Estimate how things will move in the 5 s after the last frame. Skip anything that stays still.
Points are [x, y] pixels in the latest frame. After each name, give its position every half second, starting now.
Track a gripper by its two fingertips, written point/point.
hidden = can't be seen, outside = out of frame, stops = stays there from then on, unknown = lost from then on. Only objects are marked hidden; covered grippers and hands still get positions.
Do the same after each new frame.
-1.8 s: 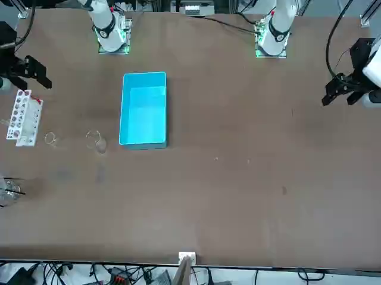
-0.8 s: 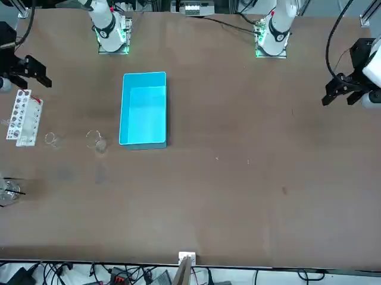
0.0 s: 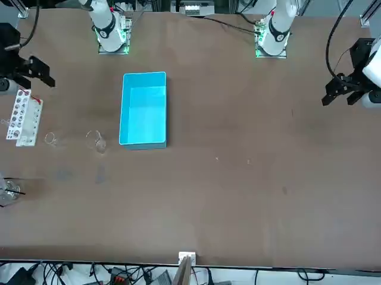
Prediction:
left gripper: [54, 85]/[29, 88] [55, 79]/[32, 81] [44, 87]/[37, 90] [42, 101]/[37, 115] [33, 105]/[30, 126] [21, 100]/[18, 122] [16, 98]/[13, 119] [16, 99]/[13, 118] [16, 100]/[14, 116] [16, 102]/[14, 114] [16, 104]/[14, 113]

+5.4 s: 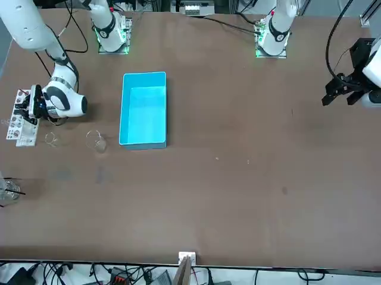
clear glass rod: [25, 113] [21, 112] [13, 106] [9, 104] hidden hidden hidden hidden hidden [85, 136] [87, 137]
left gripper: [15, 106]/[14, 112] [11, 107]/[10, 112] [5, 100]/[3, 105] [1, 95]/[0, 100] [2, 93]/[1, 98] [33, 110]/[32, 114] [64, 126]/[63, 131] [70, 130]/[69, 134] [69, 130]/[67, 134] [77, 131]/[75, 137] [80, 128]/[77, 138]

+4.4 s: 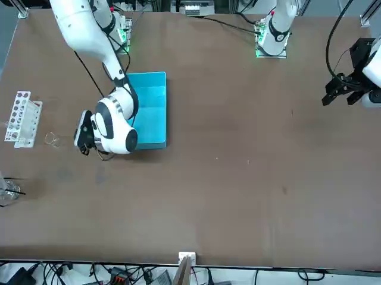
clear glass rod: [85, 136] [87, 137] [89, 138] [91, 139] stops
left gripper: [76, 132]/[75, 137] [80, 129]/[77, 138] [83, 126]/[78, 139] [77, 117]/[71, 135] [61, 103]/[56, 126] [33, 93]/[28, 115] [19, 86]/[15, 107] [17, 79]/[14, 99] [16, 82]/[14, 97] [16, 87]/[15, 96] [15, 89]/[14, 95]

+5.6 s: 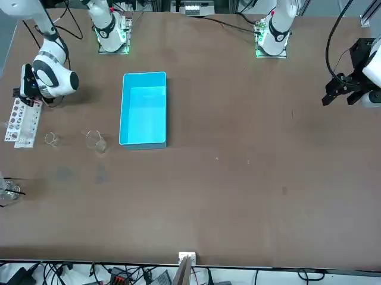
thin red spatula: [29, 99] [23, 98] hidden hidden hidden hidden hidden hidden [43, 138] [44, 140] hidden
left gripper: [14, 90]/[13, 95] [8, 90]/[7, 96] [4, 88]/[3, 93] [0, 85]/[0, 90] [2, 96]/[1, 101] [13, 112]/[12, 117] [30, 129]/[29, 134] [31, 131]/[30, 136] [32, 134]/[31, 138] [31, 126]/[26, 139] [42, 120]/[37, 138]

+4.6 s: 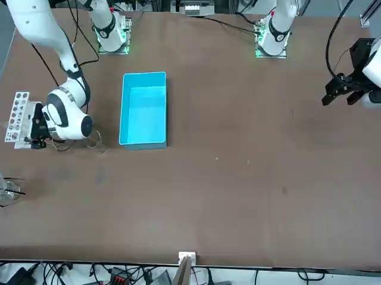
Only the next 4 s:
left gripper: [31, 123]/[25, 140] [46, 120]/[41, 138] [60, 116]/[57, 136] [73, 114]/[72, 134] [81, 112]/[80, 132] [81, 106]/[74, 120] [73, 95]/[55, 97] [62, 94]/[39, 98] [57, 85]/[32, 90]

